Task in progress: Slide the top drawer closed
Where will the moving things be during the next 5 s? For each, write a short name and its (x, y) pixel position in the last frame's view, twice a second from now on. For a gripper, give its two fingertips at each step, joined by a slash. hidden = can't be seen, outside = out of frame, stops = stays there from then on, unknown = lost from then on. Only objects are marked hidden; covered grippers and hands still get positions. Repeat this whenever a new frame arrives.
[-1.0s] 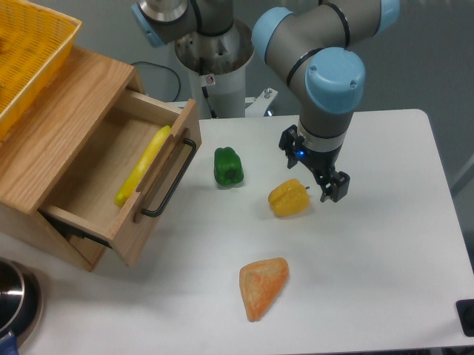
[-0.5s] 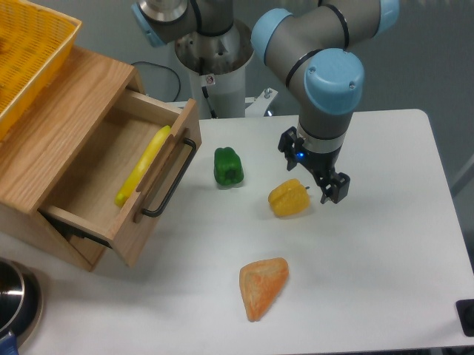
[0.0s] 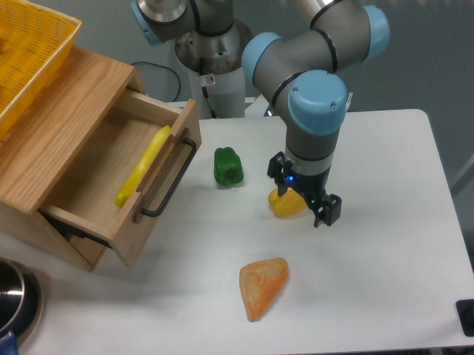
wooden drawer with black handle: (124, 174) (124, 174) (124, 174) (124, 174) (124, 174) (124, 174) (117, 171) (109, 167) (97, 163) (82, 157) (72, 152)
yellow banana: (143, 165) (143, 165) (143, 165) (143, 165) (143, 165) (143, 165) (136, 162) (128, 159) (116, 154) (100, 147) hidden
gripper: (316, 224)/(282, 196) (321, 230)/(284, 205) (276, 198)/(268, 193) (246, 191)/(246, 191) (211, 191)/(211, 191) (191, 182)/(191, 182) (184, 177)/(184, 177) (172, 176)/(172, 176) (156, 175)/(156, 175) (136, 173)/(136, 173) (127, 171)/(127, 171)

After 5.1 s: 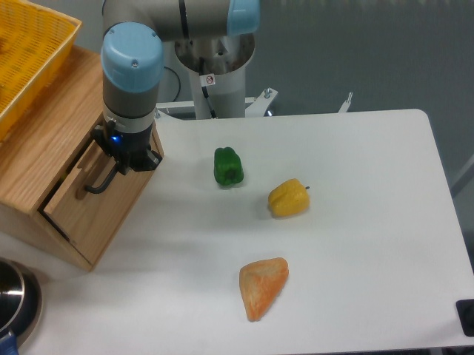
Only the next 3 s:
wooden drawer with black handle: (70, 152) (62, 149) stops
gripper: (123, 170)/(123, 170) (114, 168)/(114, 168) (114, 169)/(114, 169) (152, 185)/(152, 185) (230, 208)/(217, 201) (298, 219)/(258, 198) (312, 229)/(278, 202)

